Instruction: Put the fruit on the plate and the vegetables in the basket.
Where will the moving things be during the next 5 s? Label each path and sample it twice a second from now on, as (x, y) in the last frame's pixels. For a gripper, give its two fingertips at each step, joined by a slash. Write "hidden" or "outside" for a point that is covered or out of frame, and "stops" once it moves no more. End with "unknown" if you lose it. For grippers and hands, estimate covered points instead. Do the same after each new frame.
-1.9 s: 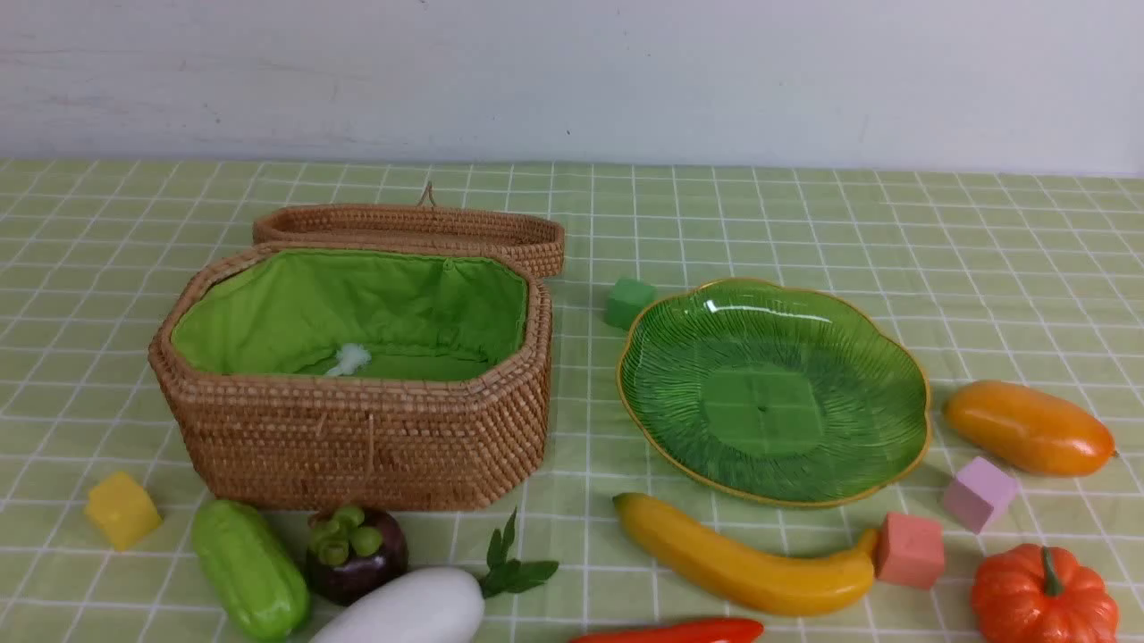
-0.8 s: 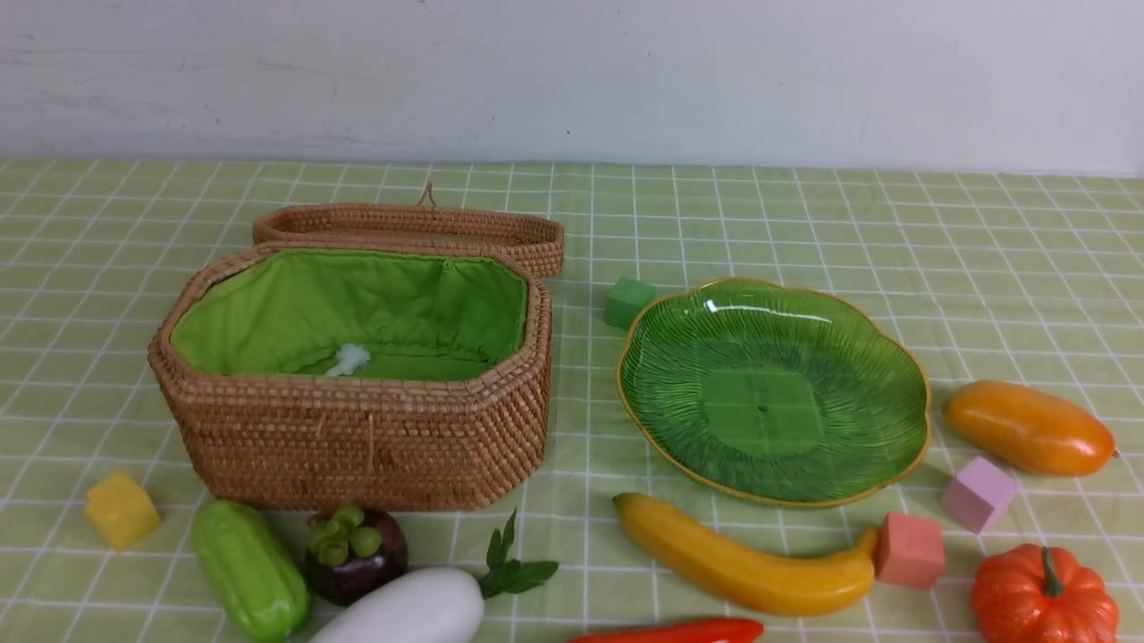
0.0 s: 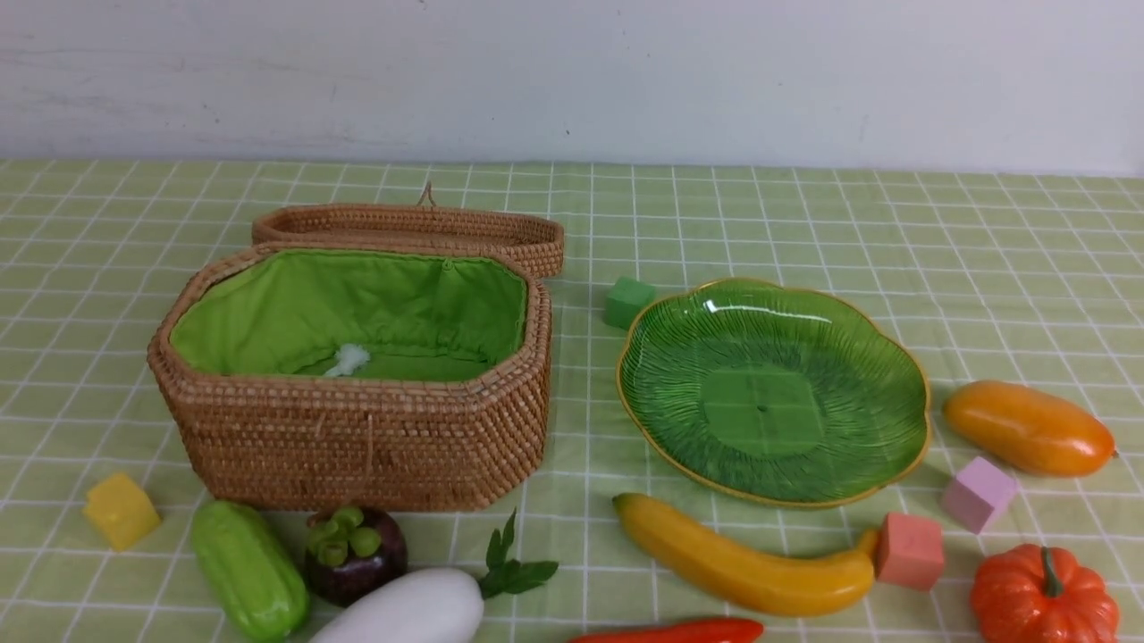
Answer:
orange pumpkin: (1046, 600) (1046, 600) (1046, 600) (1046, 585) (1046, 559) (1046, 534) (776, 464) (505, 394) (334, 355) (311, 364) (311, 364)
robot's right gripper: outside outside outside (1048, 528)/(1116, 534) (1024, 566)/(1074, 570) (1054, 511)/(1062, 512) (618, 155)/(625, 156) (458, 261)/(476, 260) (751, 91)/(820, 96) (1075, 387)/(1138, 344) (1000, 453)/(1040, 403)

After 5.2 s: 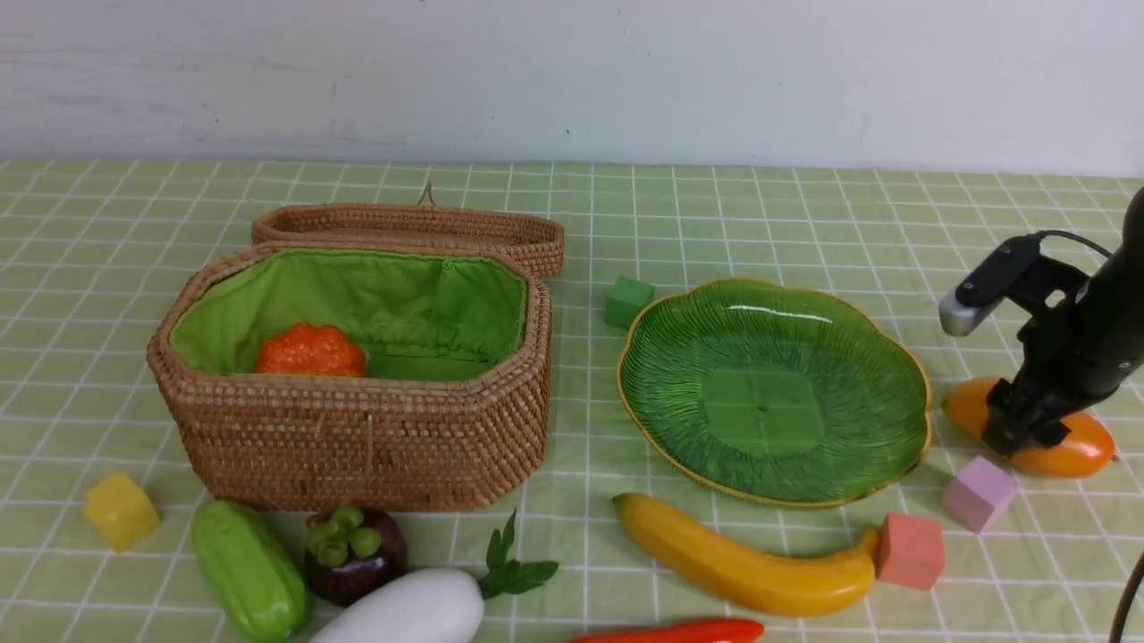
orange mango: (1030, 429) (1019, 326) (827, 337) (807, 362) (790, 360) stops
yellow banana: (745, 564) (745, 564) (745, 564) (745, 564) (745, 564) (746, 523) (746, 454) (747, 385) (748, 394) (749, 423) (749, 429)
carrot with leaves: (658, 638) (658, 638) (658, 638) (658, 638) (658, 638) (658, 638) (658, 638) (658, 638) (658, 638) (658, 638) (615, 609)
red cube: (910, 550) (910, 550) (910, 550) (910, 550) (911, 551) (919, 555) (932, 560) (945, 565) stops
robot's right gripper: (1000, 456)/(1040, 409) (983, 284)/(1042, 245) (805, 349)/(856, 323) (862, 289)/(923, 250) (823, 575)/(809, 501) outside/(801, 593) (762, 476)/(759, 432) (758, 444)/(771, 413) (757, 437)/(787, 378) outside/(622, 563) outside

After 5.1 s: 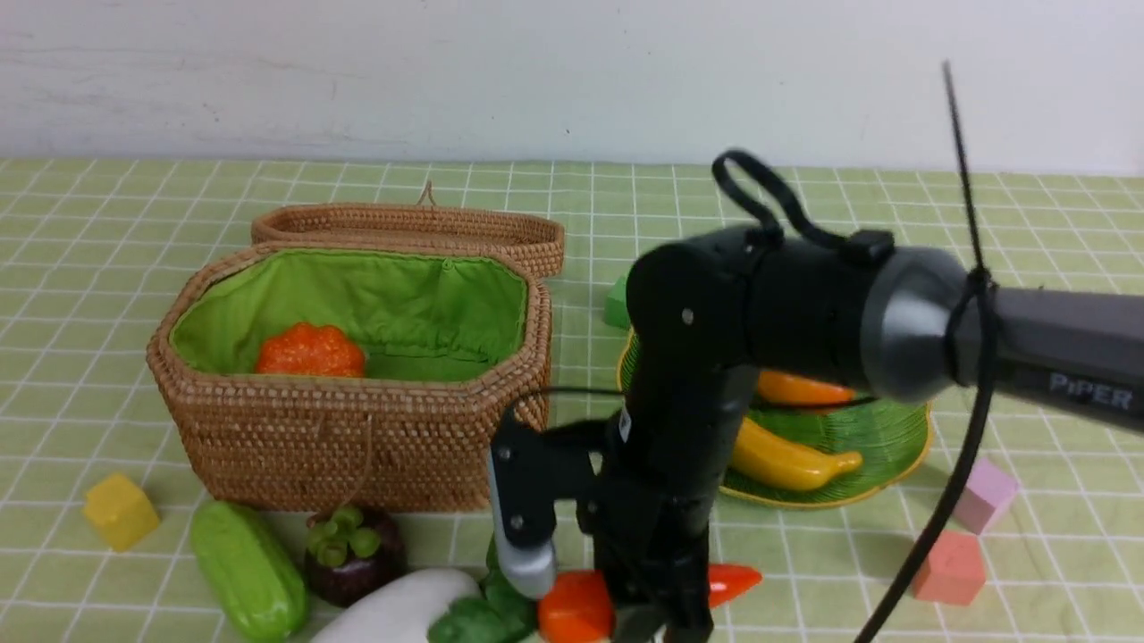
carrot with leaves: (604, 602) (332, 189) (350, 279) hidden hidden hidden hidden hidden hidden hidden hidden
white radish: (413, 611) (413, 611) (413, 611) (413, 611) (413, 611) (413, 611) (419, 613) (441, 620) (416, 474) (390, 329) (393, 341)
robot's right gripper: outside/(608, 594) (350, 240)/(371, 187) (355, 318)/(382, 276) (350, 346)/(394, 271) (424, 400)/(441, 325) (449, 631)/(424, 550) outside/(401, 587) outside/(434, 591) (368, 239)/(403, 174) (403, 310)/(449, 244) (770, 60)/(810, 48)

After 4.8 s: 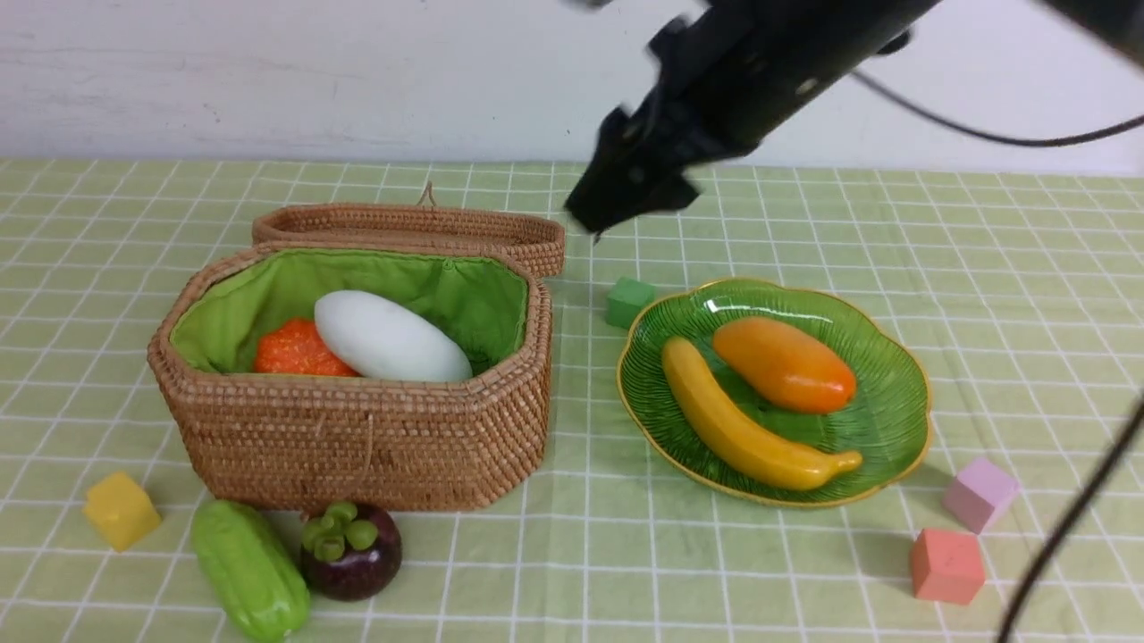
robot's left gripper: outside outside outside outside outside outside outside outside outside outside (103, 527)/(150, 495)
robot's right gripper: (589, 206)/(636, 163) (1026, 159)/(1026, 159) outside outside outside outside stops

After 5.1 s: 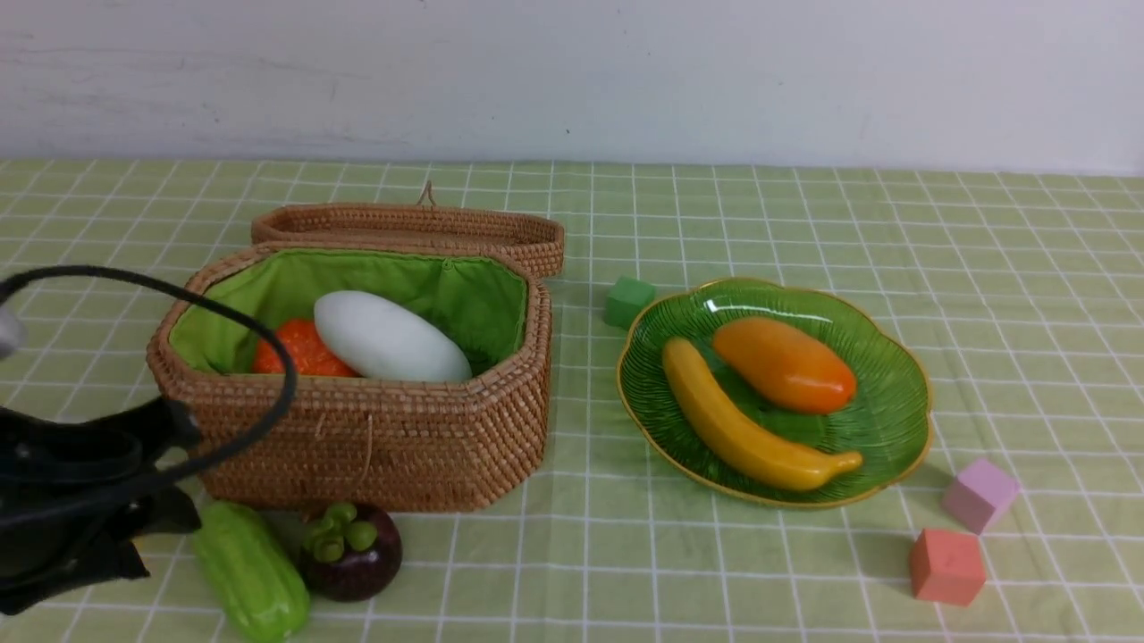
green cucumber: (250, 570) (247, 570) (238, 555) (202, 271) (255, 320) (290, 349) stops
purple mangosteen: (350, 550) (350, 550) (354, 550) (354, 550) (354, 550) (354, 550) (358, 549) (368, 545) (384, 541) (560, 414) (793, 377)
robot's left gripper: (134, 555)/(190, 517) (207, 581)/(285, 526) (207, 562)/(267, 519) (164, 277)/(220, 219) (276, 303)/(324, 250) (208, 267)/(281, 215) (284, 518)/(366, 506) (341, 546)/(395, 547) (353, 554)/(360, 554) (506, 425)/(514, 425) (782, 376)/(790, 376)

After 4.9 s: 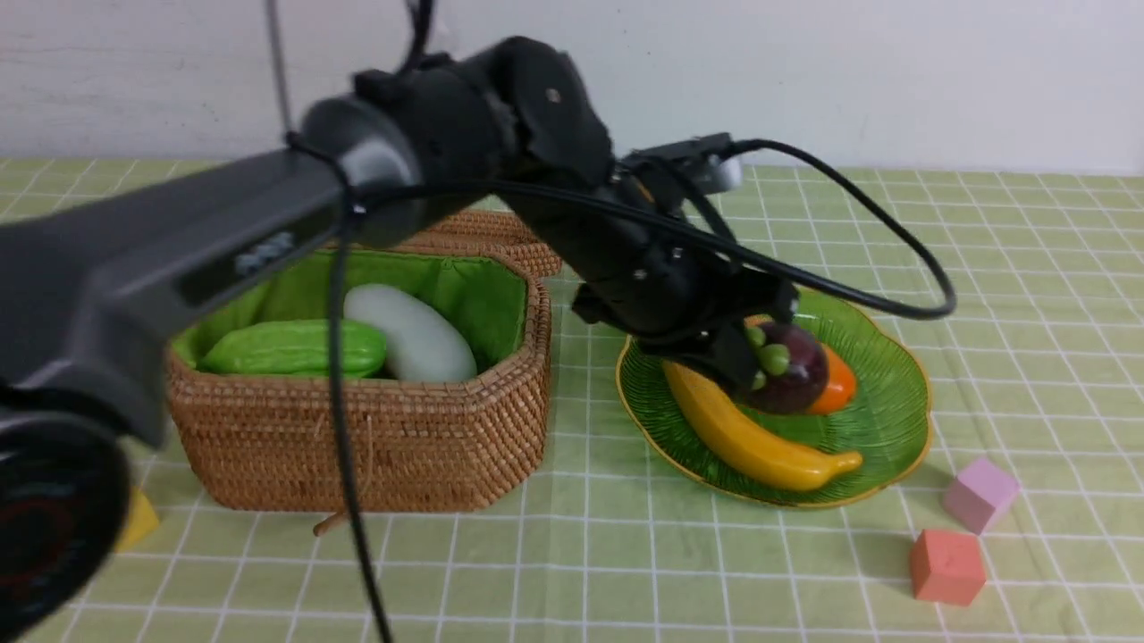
orange mango: (785, 363) (792, 350) (788, 338) (794, 344) (800, 349) stops
purple mangosteen: (781, 368) (840, 414) stops
robot's left gripper: (746, 376)/(752, 376) (742, 387)/(821, 386) (375, 54)/(463, 51) outside outside outside outside outside stops

